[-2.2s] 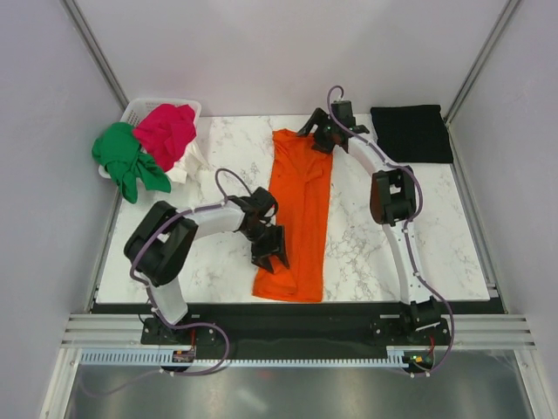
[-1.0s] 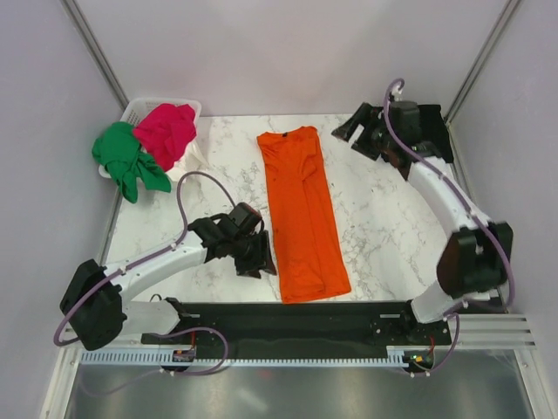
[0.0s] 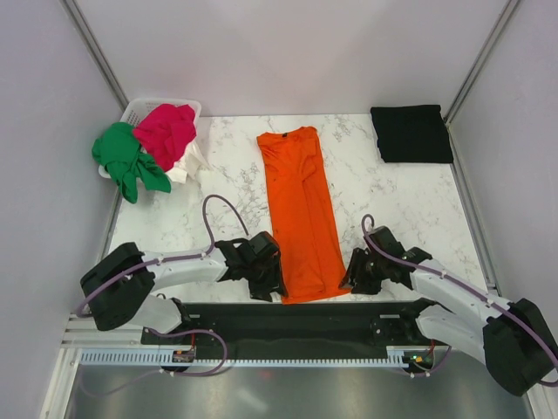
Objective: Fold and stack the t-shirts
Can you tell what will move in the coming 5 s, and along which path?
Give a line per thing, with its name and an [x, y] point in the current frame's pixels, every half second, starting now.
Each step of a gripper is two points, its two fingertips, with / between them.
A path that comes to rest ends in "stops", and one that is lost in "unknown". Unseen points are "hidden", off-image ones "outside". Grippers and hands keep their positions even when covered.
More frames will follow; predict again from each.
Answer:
orange t-shirt: [303, 216] [303, 216] [303, 213] [300, 199] [299, 189] stops
robot's left gripper: [273, 298]/[287, 295] [287, 298]/[287, 298] [287, 291]/[287, 291] [284, 248]/[284, 248] [277, 217]/[277, 217] [271, 212]/[271, 212] [264, 189]/[271, 186] [238, 211]/[246, 208] [255, 237]/[267, 232] [260, 242]/[271, 237] [264, 249]/[275, 246]
robot's right gripper: [340, 287]/[351, 291] [345, 291]/[345, 291] [349, 282]/[349, 282] [341, 235]/[341, 235] [335, 200]/[335, 200] [328, 194]/[328, 194] [315, 172]/[329, 177] [292, 196]/[306, 198] [332, 220]/[350, 225] [334, 235]/[337, 236] [333, 236]/[333, 236]

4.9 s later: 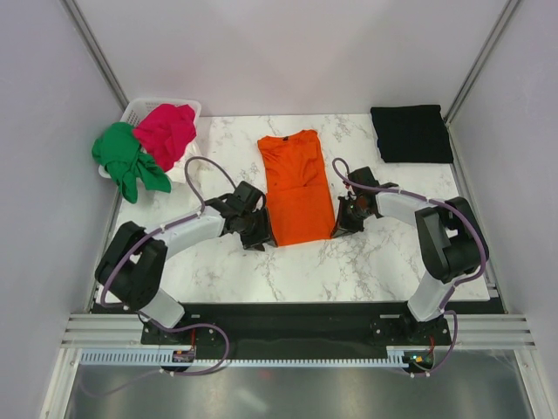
orange t-shirt: [297, 188] [297, 188] [298, 190] [300, 198] [299, 217] [299, 225] [299, 217] stops
robot's left gripper: [265, 248]/[276, 244] [265, 248]/[276, 244] [278, 241]/[278, 241] [279, 245]/[279, 245] [270, 251]/[270, 251] [265, 233]/[265, 233] [257, 201]/[262, 197] [240, 185]/[252, 180] [262, 205]/[271, 203] [255, 204]/[264, 202] [234, 195]/[246, 196]
robot's right gripper: [333, 236]/[333, 236] [332, 236]/[332, 236] [332, 236]/[332, 236] [337, 243]/[337, 243] [343, 240]/[343, 240] [337, 217]/[337, 217] [317, 178]/[332, 181] [322, 196]/[340, 199] [321, 238]/[334, 241] [324, 244]/[340, 247] [324, 208]/[343, 213]

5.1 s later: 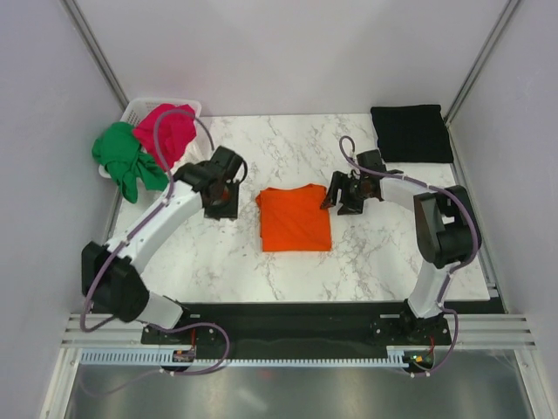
orange t-shirt: [295, 218] [295, 218] [295, 221] [329, 199] [374, 164] [392, 139] [399, 127] [401, 129] [405, 131] stops
robot's left gripper: [221, 218]/[233, 218] [209, 244]/[221, 243] [213, 243]/[224, 242] [210, 237]/[220, 236] stops
robot's right gripper: [322, 207]/[338, 212] [315, 189]/[322, 193] [317, 199]/[317, 199] [349, 164]/[349, 164] [390, 126]/[390, 126] [402, 103]/[402, 103] [408, 91]/[408, 91] [412, 96]/[412, 96] [419, 93]/[419, 93] [422, 99]/[449, 101] [421, 72]/[453, 83]

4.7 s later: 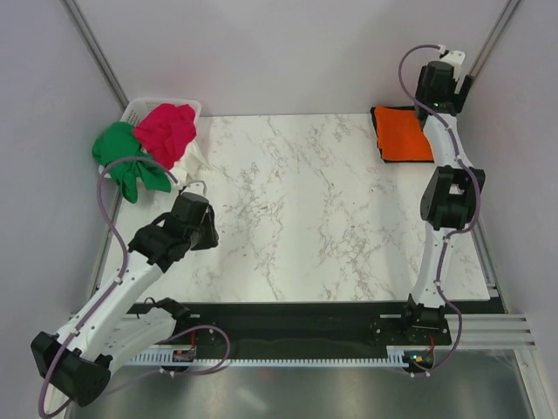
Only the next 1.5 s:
robot's left gripper: [209, 237]/[217, 236] [205, 235]/[217, 233] [188, 231]/[218, 226] [184, 227]/[213, 223]
robot's right gripper: [433, 91]/[461, 98] [344, 124]/[373, 125] [302, 232]/[329, 228] [307, 237]/[335, 233]

